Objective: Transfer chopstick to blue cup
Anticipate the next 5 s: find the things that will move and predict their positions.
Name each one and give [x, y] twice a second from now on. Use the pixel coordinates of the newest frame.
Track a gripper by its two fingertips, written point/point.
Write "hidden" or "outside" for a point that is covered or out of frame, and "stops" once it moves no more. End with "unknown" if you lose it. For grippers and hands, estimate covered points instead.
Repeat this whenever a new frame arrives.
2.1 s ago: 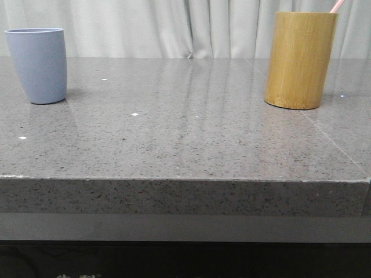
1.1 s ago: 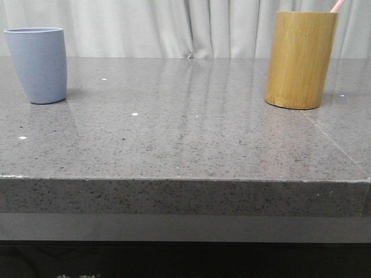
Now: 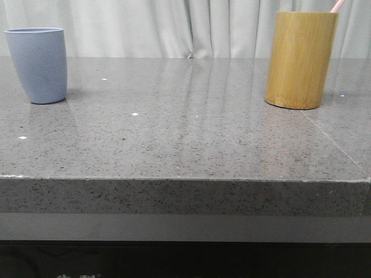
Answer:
blue cup: [39, 65] [39, 65] [39, 65] [39, 65] [39, 65] [58, 54] [118, 39] [192, 59] [196, 65] stops
black gripper: outside outside outside outside [30, 45]/[3, 45] [38, 36]/[29, 38] [98, 20]/[91, 21] [178, 41]/[169, 42] [183, 46]/[174, 48] outside outside

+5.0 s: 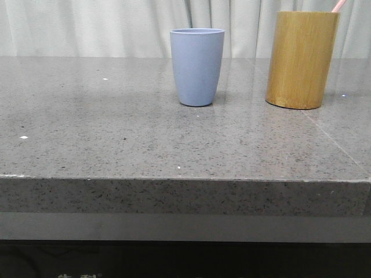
pink chopstick: [319, 32] [319, 32] [319, 32] [319, 32] [319, 30] [321, 25] hidden [199, 4] [198, 21] [213, 34] [210, 34]

